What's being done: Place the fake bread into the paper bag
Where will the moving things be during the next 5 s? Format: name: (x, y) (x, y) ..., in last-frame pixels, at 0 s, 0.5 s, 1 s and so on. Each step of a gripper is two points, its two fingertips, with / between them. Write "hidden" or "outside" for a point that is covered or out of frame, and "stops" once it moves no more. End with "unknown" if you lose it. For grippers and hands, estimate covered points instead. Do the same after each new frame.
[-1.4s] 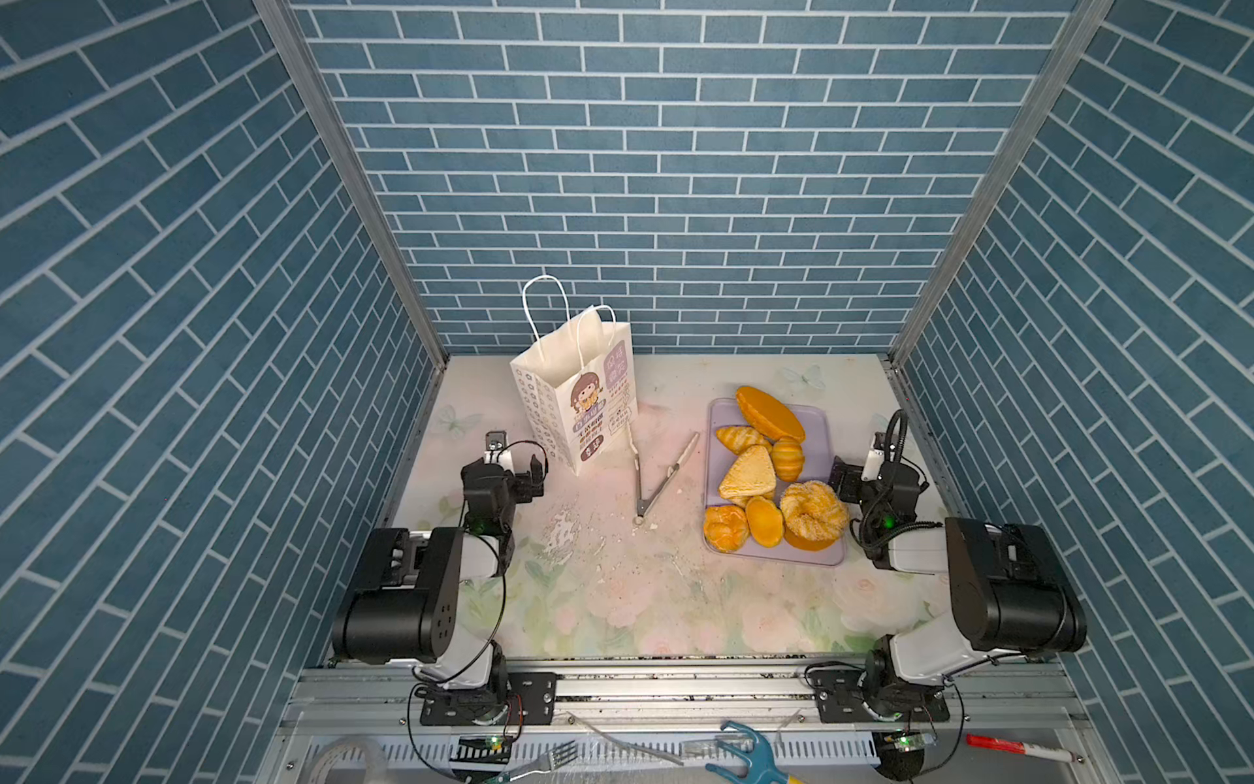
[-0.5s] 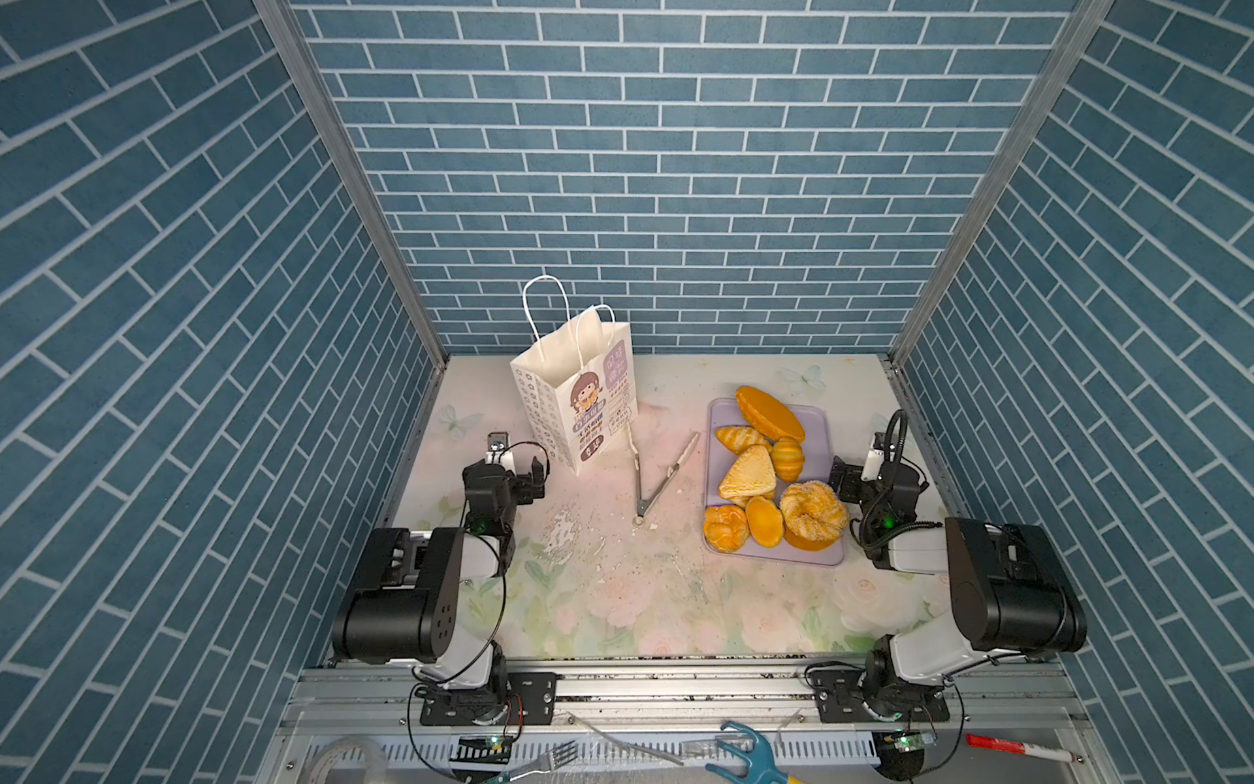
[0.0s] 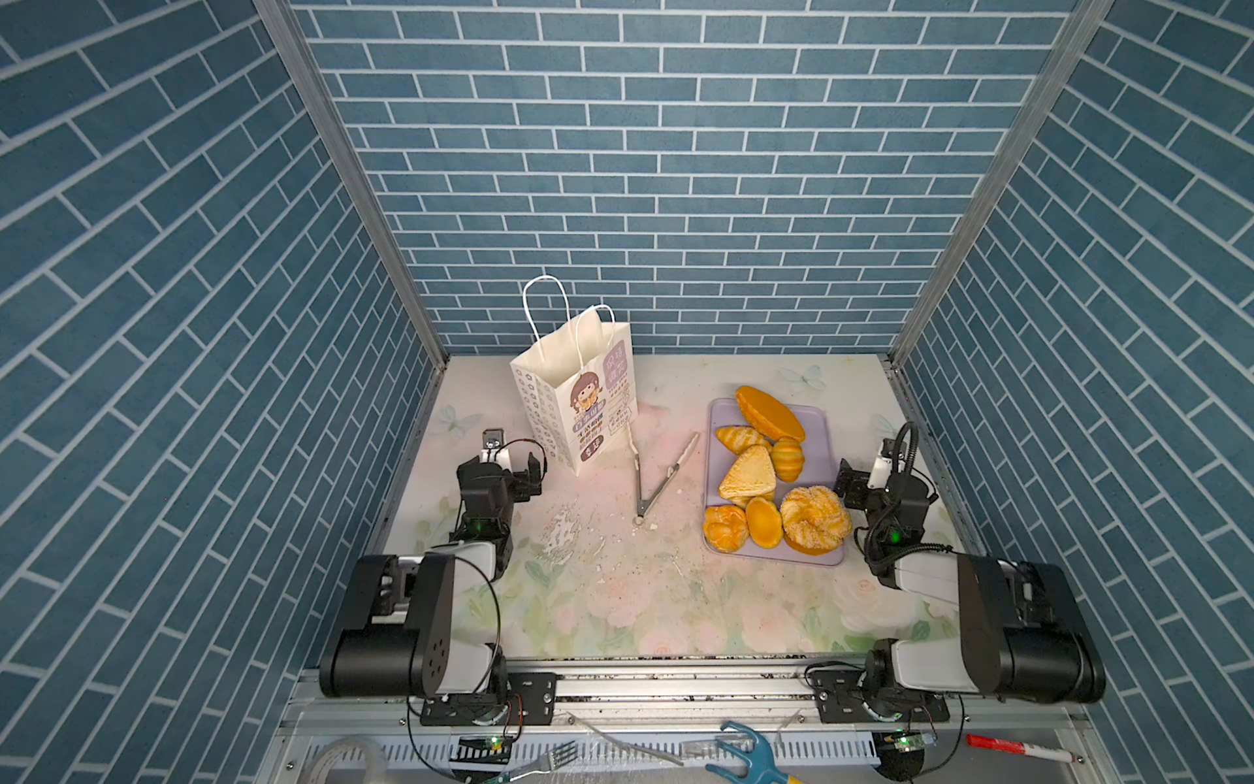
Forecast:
white paper bag: (578, 388) (578, 388) (578, 388) (578, 388) (578, 388) (576, 389) (565, 393) (568, 402) (569, 411) (573, 420) (579, 427)
robot's left gripper: (482, 458)/(530, 456) (450, 399)/(509, 399) (467, 341)/(521, 347) (504, 331)/(544, 335) (527, 325)/(549, 326) (543, 320)/(544, 320) (533, 332)/(533, 332) (527, 352)/(528, 352) (526, 360)/(526, 360) (529, 375)/(529, 375) (531, 383)/(531, 383)
robot's right gripper: (842, 462)/(888, 469) (876, 409)/(925, 418) (825, 382)/(869, 383) (759, 402)/(797, 397) (735, 405)/(769, 398) (716, 405)/(748, 397) (711, 408)/(742, 400) (711, 410)/(742, 402) (626, 388)/(654, 372) (602, 386)/(616, 376) (602, 383)/(614, 376)

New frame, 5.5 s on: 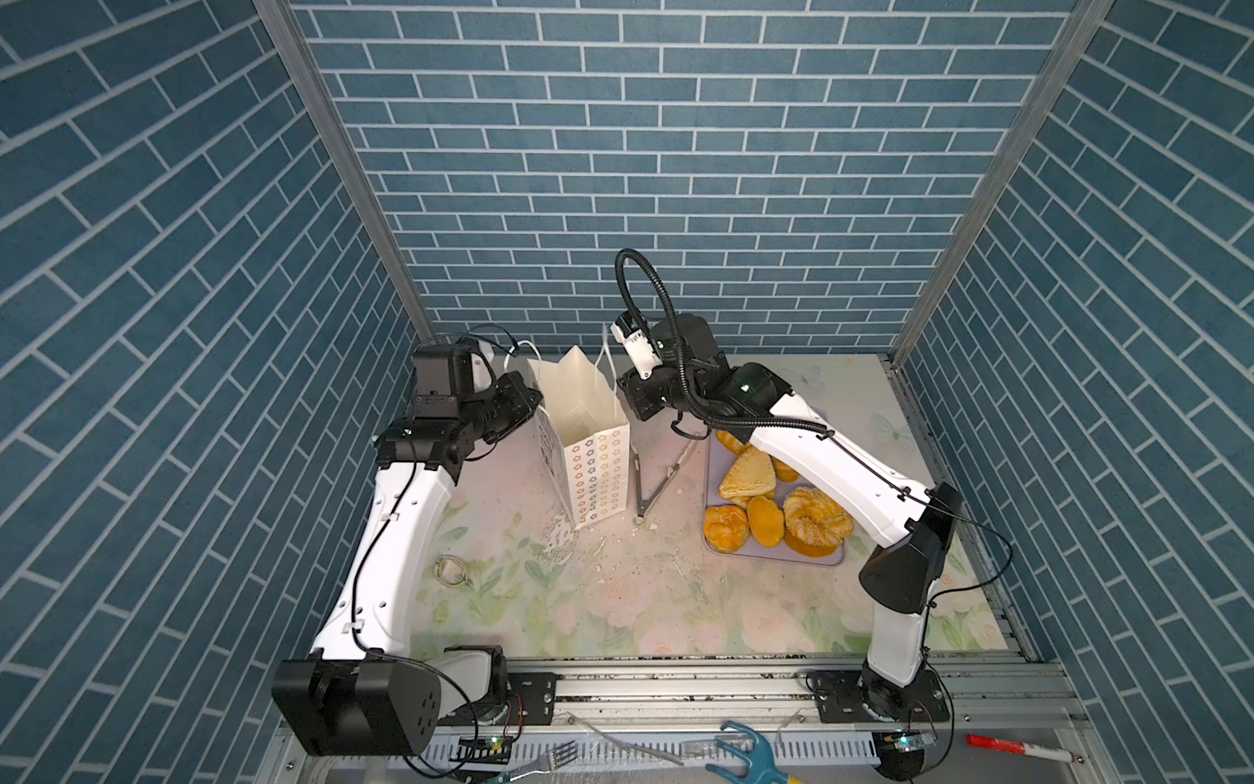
robot's left gripper: (540, 394)/(540, 394) (534, 403)/(534, 403) (532, 407)/(533, 407) (533, 407)/(534, 407) (533, 410)/(533, 410) (533, 404)/(533, 404) (520, 406)/(538, 398) (502, 383)/(533, 374) (477, 377)/(511, 366) (479, 386)/(513, 375) (480, 389)/(513, 379)
robot's right gripper: (617, 383)/(628, 375) (608, 384)/(628, 369) (604, 394)/(630, 374) (599, 394)/(621, 371) (594, 396)/(600, 389) (603, 394)/(603, 393) (597, 401)/(621, 379) (652, 356)/(691, 335) (681, 414)/(718, 413) (643, 455)/(684, 457) (638, 475)/(679, 477)

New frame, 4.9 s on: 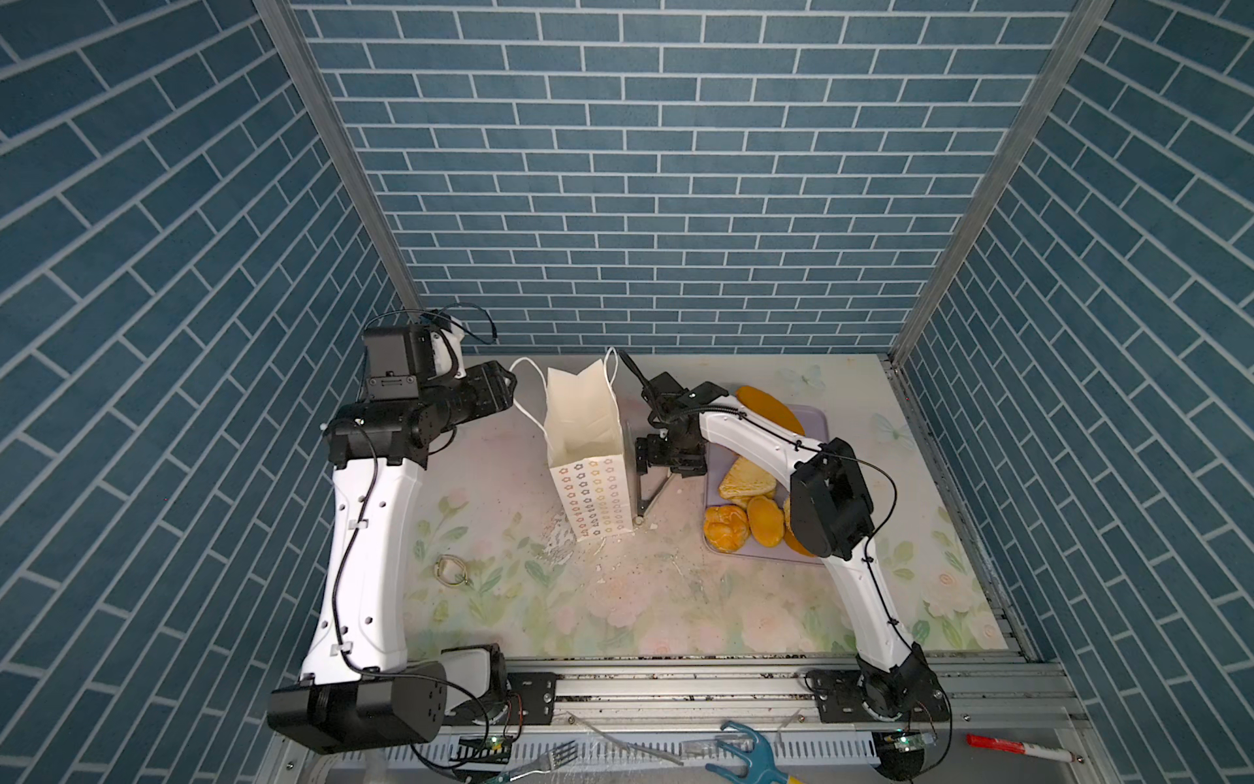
robot's right gripper: (638, 473)/(679, 475) (648, 477)/(688, 476) (656, 477)/(695, 474) (661, 483)/(696, 478) (677, 487)/(714, 480) (648, 480)/(689, 475) (647, 491)/(688, 485) (662, 478)/(696, 471) (657, 485)/(698, 474) (651, 502)/(692, 490) (668, 490)/(705, 476)

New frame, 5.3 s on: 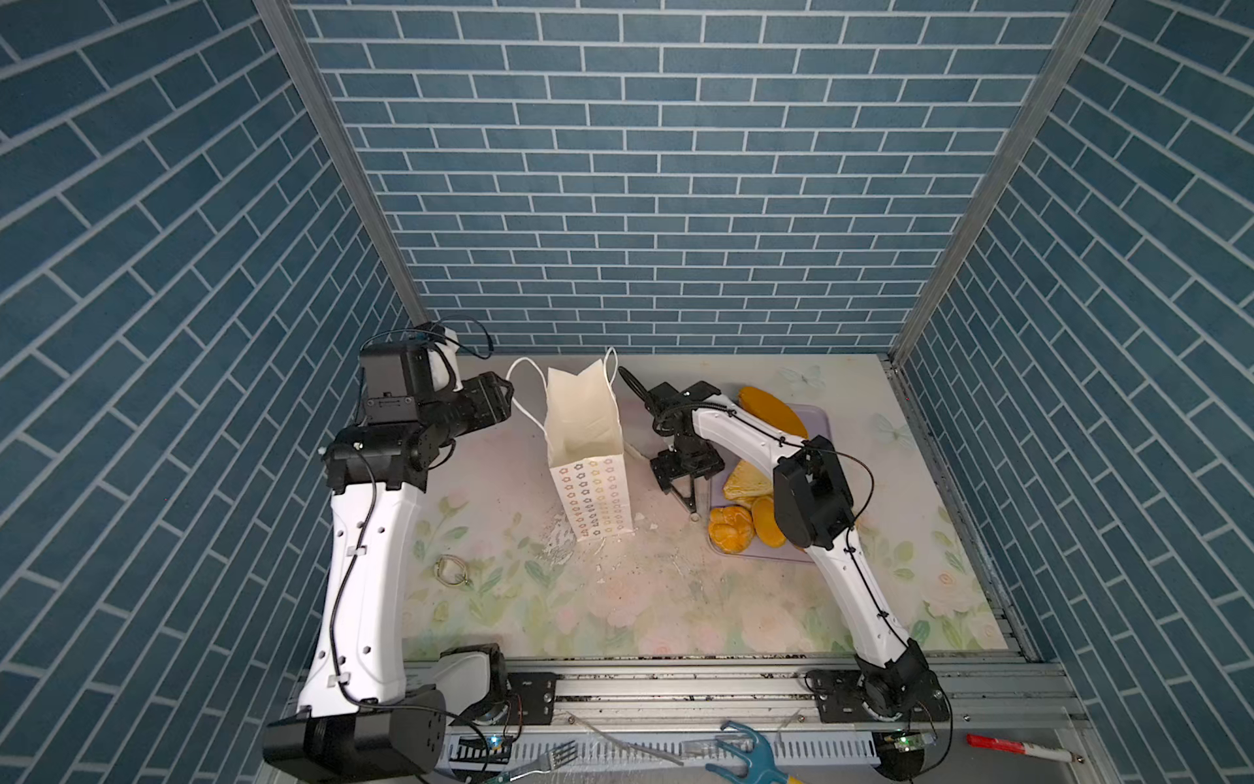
metal tongs with white tips: (676, 478) (674, 478) (676, 476) (671, 461) (668, 452) (668, 452) (669, 451) (674, 448) (672, 429) (675, 425) (677, 416)
robot's right gripper: (667, 490)/(704, 477) (664, 482)/(698, 471) (669, 493)/(700, 482) (670, 484)/(692, 477) (671, 472)/(697, 464) (672, 476)/(699, 469) (673, 477)/(697, 470) (679, 470)/(698, 465) (680, 443)/(700, 438) (682, 444)/(701, 438) (684, 428)/(704, 423)

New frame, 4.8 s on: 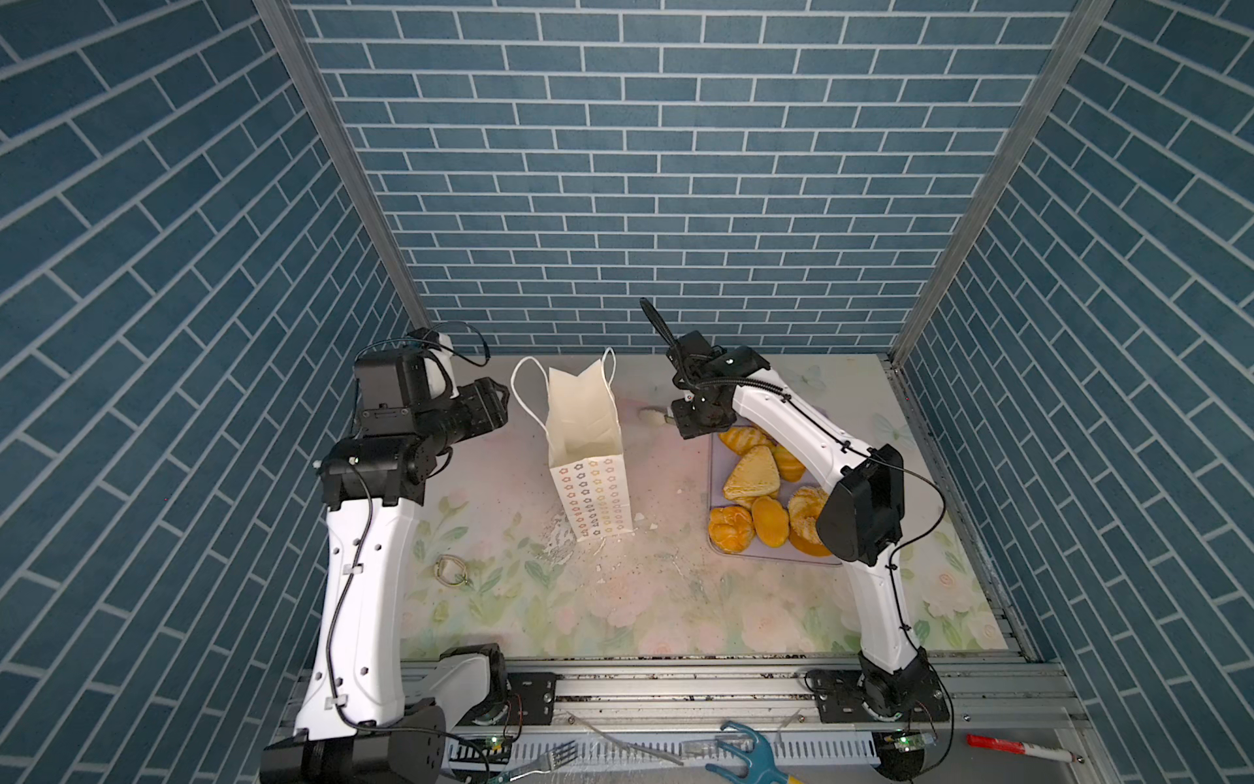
metal tongs with white tips: (676, 417) (678, 414) (668, 439) (666, 447) (664, 452) (664, 453) (677, 448) (682, 431) (698, 408) (755, 403) (788, 437)
robot's left gripper: (472, 402)/(506, 391) (472, 402)/(506, 391) (472, 403)/(506, 391) (473, 406)/(507, 394) (474, 407)/(508, 396) (473, 407)/(508, 396) (472, 408)/(507, 396) (474, 409)/(508, 397) (476, 409)/(509, 397) (489, 396)/(523, 387) (501, 395)/(536, 387)
robot's right gripper: (684, 431)/(703, 426) (684, 426)/(704, 421) (677, 455)/(697, 450) (671, 480)/(693, 474) (666, 476)/(694, 469) (665, 474)/(691, 467) (683, 472)/(702, 467) (689, 443)/(710, 438) (707, 420)/(728, 415) (777, 417)/(801, 411) (806, 454)/(831, 447)

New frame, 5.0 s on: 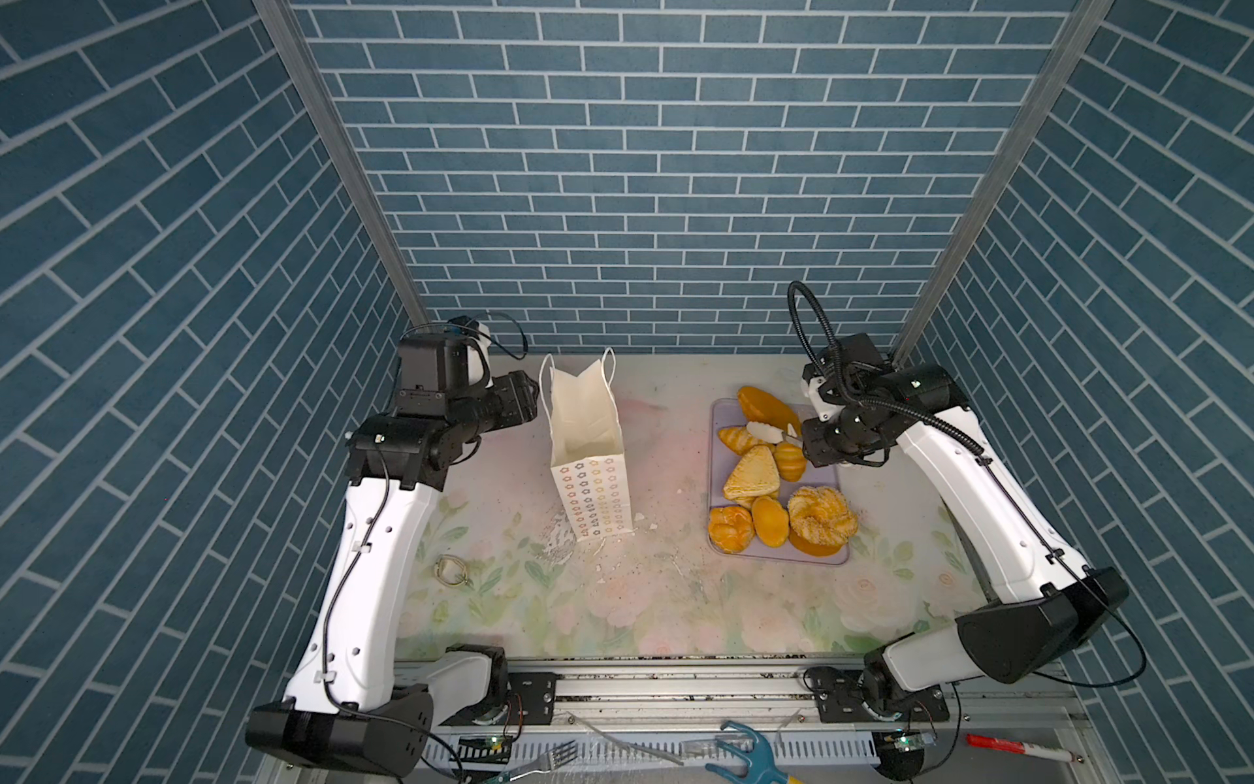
metal tongs with white tips: (788, 437) (792, 433) (784, 424) (777, 417) (774, 414) (778, 410) (779, 398) (769, 384) (758, 367) (697, 336) (645, 323)
long orange bread loaf: (774, 414) (774, 414) (772, 414) (772, 414) (772, 414) (774, 408) (771, 394) (759, 376) (749, 357) (679, 322) (621, 309)
small ridged bun: (790, 459) (790, 459) (790, 459) (790, 459) (790, 459) (793, 457) (810, 447) (821, 438) stops
robot's left gripper: (501, 395)/(536, 387) (504, 390)/(541, 383) (501, 389)/(538, 383) (505, 390)/(542, 384) (505, 386)/(542, 379) (500, 372)/(538, 366) (497, 373)/(535, 368) (499, 379)/(537, 374) (511, 378)/(548, 374) (505, 367)/(544, 362) (508, 368)/(546, 365)
robot's right gripper: (806, 454)/(831, 447) (813, 450)/(838, 443) (805, 447)/(830, 440) (788, 422)/(812, 413) (784, 430)/(801, 423) (789, 426)/(805, 420) (793, 418)/(810, 412) (793, 413)/(810, 408) (778, 389)/(796, 384) (717, 344)/(732, 339) (678, 351)/(693, 346)

